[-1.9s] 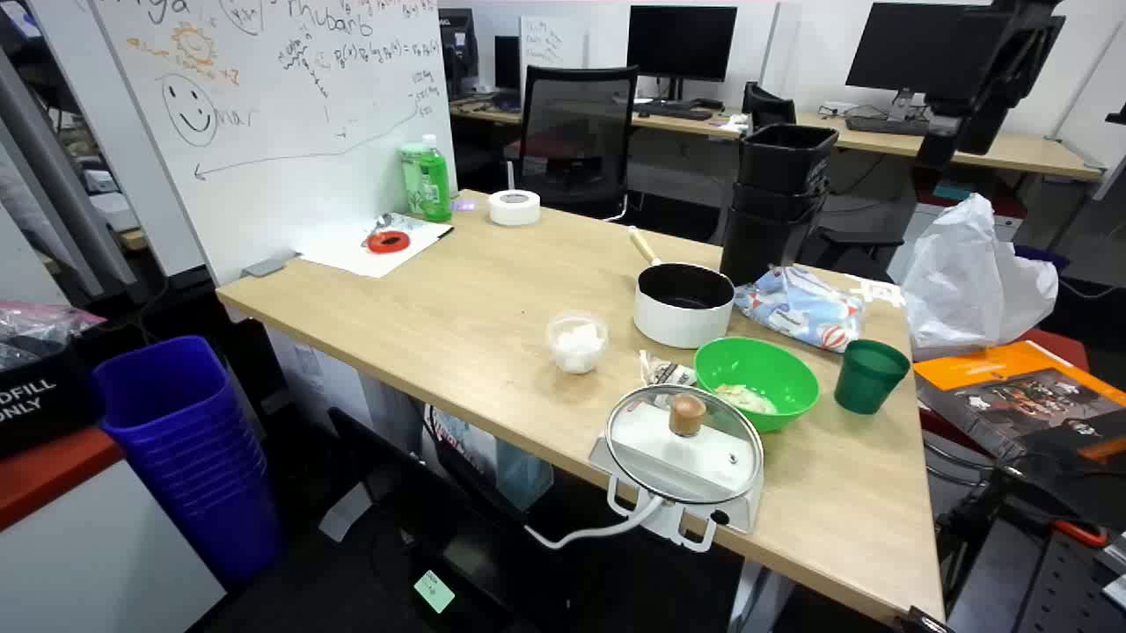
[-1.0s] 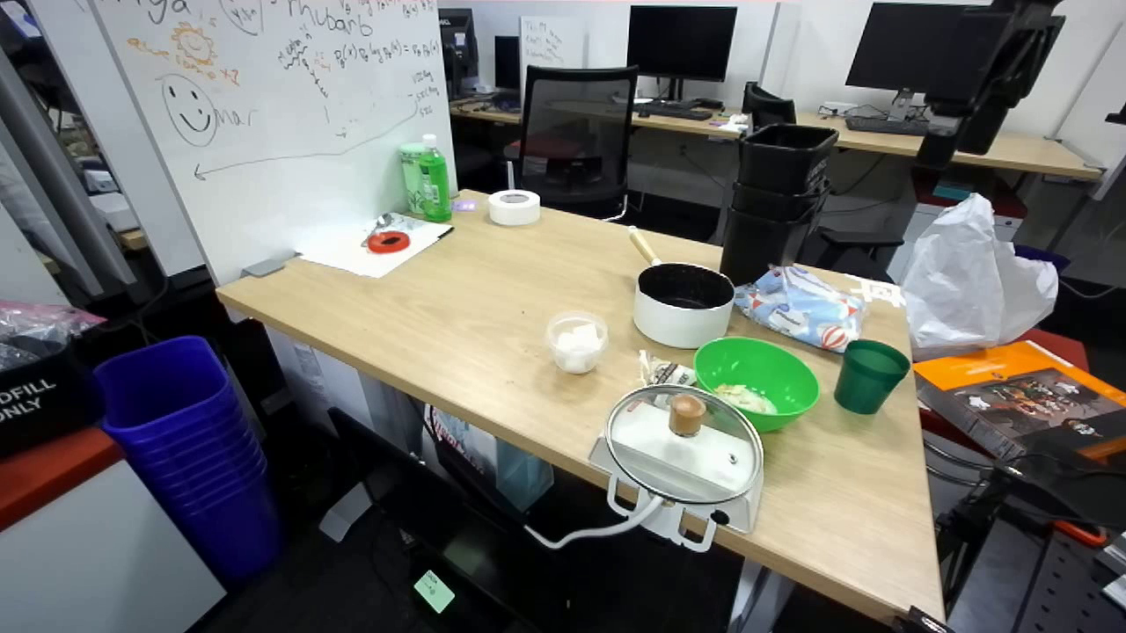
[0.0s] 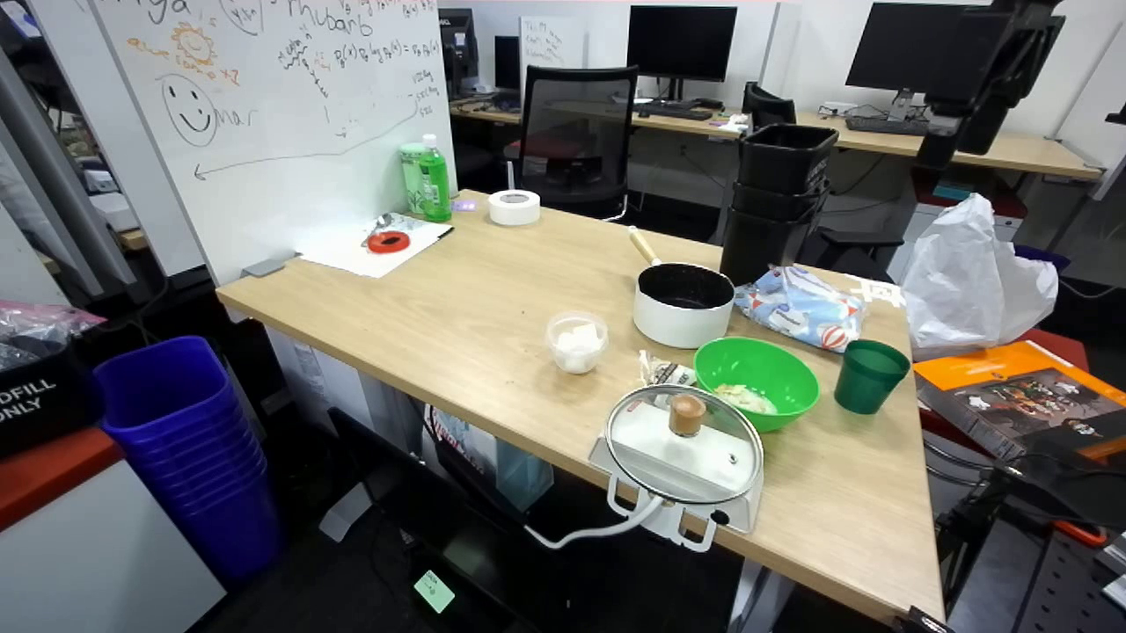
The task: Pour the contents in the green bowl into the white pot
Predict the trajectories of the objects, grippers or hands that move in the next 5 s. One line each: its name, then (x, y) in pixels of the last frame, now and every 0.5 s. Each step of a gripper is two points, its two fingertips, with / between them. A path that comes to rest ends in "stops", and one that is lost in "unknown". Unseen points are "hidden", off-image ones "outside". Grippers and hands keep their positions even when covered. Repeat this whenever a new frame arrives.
gripper: (966, 150)/(930, 164) (939, 209)/(888, 216) (923, 229)/(863, 231) (913, 249)/(845, 240) (898, 307)/(818, 286) (896, 305)/(816, 283) (872, 325)/(790, 297) (877, 384)/(793, 354) (861, 379)/(781, 346) (844, 431)/(770, 388) (825, 431)/(763, 383)

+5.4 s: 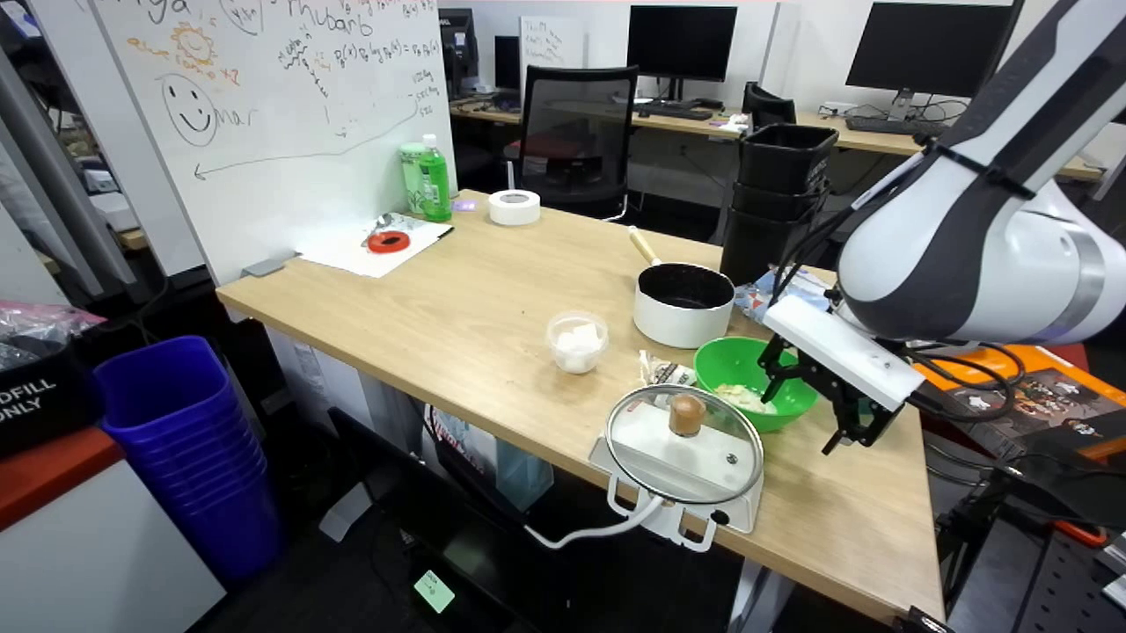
green plastic bowl: (757, 383) (756, 383) (749, 380) (748, 375) (748, 375) (749, 366) (763, 336) (779, 299) (757, 264) (733, 242) (727, 229)
pale yellow food pieces: (744, 401) (744, 401) (742, 397) (741, 392) (741, 392) (744, 384) (760, 356) (777, 322) (758, 287) (737, 261) (730, 246)
gripper: (825, 447)/(768, 401) (804, 445)/(778, 424) (786, 422)/(780, 417) (784, 410)/(781, 407) (787, 406)/(784, 404) (795, 398)/(792, 396) (799, 370)/(796, 368) (837, 315)/(833, 314) (812, 276)/(808, 275) (784, 250)/(781, 249) (773, 233)/(770, 233)

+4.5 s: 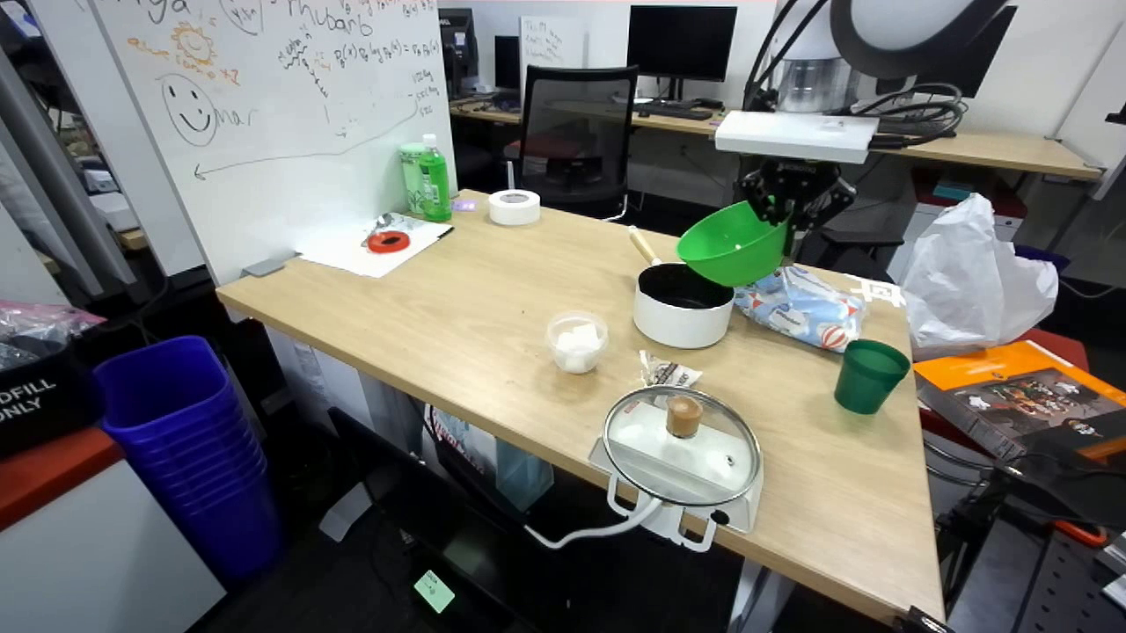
green plastic bowl: (734, 243) (727, 229) stops
pale yellow food pieces: (737, 262) (731, 247) (727, 242) (725, 240) (719, 241) (712, 247) (708, 255) (706, 260) hidden hidden hidden
gripper: (785, 252)/(781, 251) (774, 233)/(771, 232) (767, 235)/(764, 235) (770, 230)/(768, 229) (758, 234)/(756, 234) (753, 233)/(750, 233) (751, 236)/(748, 235) (754, 241)/(751, 240) (754, 242)/(751, 241) (764, 242)/(762, 242) (765, 235)/(762, 235)

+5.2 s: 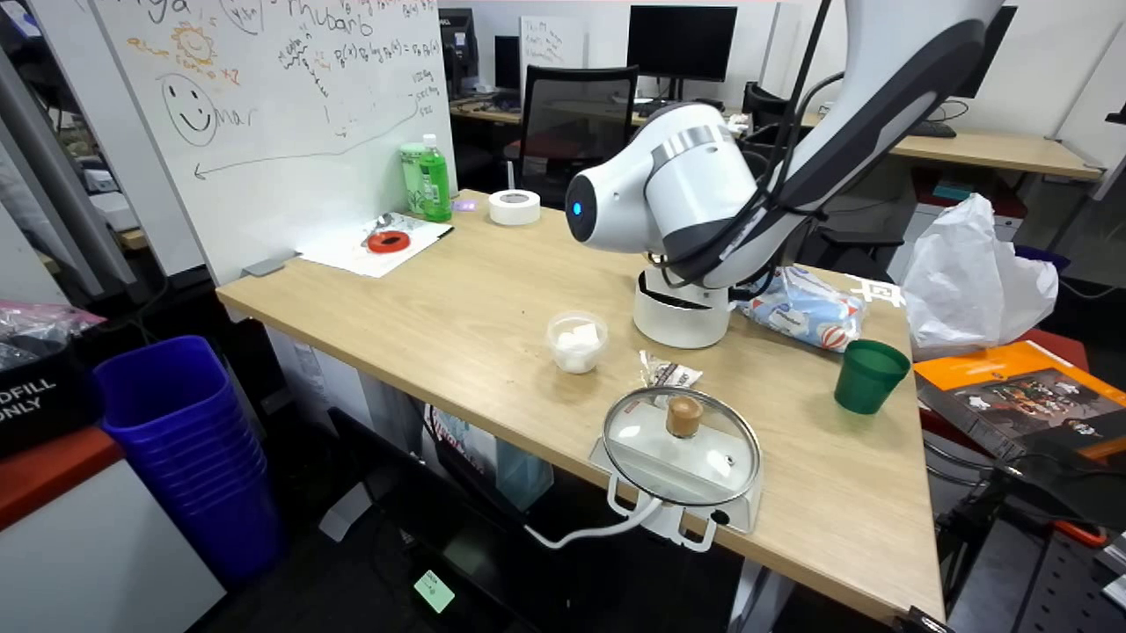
green plastic bowl: (723, 220) (723, 205) (721, 197) (719, 189) (717, 182) (713, 180) (711, 182) (708, 190) (695, 219) (682, 216) (680, 215)
gripper: (765, 231)/(762, 231) (766, 225)/(764, 225) (767, 215)/(764, 215) (762, 201)/(759, 201) (756, 191)/(754, 191) (752, 185)/(750, 185) (752, 186)/(749, 186) (750, 197)/(747, 197) (719, 257)/(717, 257) (712, 236)/(710, 236) (713, 232)/(710, 230)

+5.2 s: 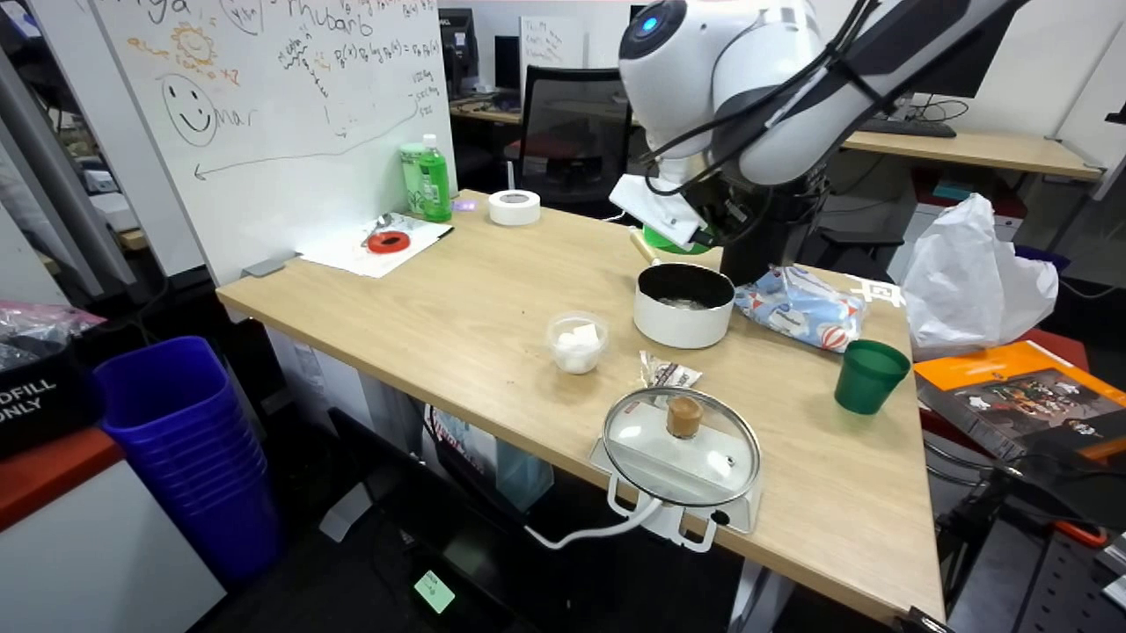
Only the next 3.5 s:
green plastic bowl: (681, 215) (725, 239) (758, 286) (789, 335) (813, 370) (813, 397) (815, 414) (821, 423)
gripper: (719, 236)/(717, 234) (762, 260)/(760, 258) (812, 371)/(809, 369) (835, 366)/(830, 364) (874, 390)/(869, 388) (871, 415)/(866, 414) (875, 432)/(870, 430) (896, 440)/(850, 424)

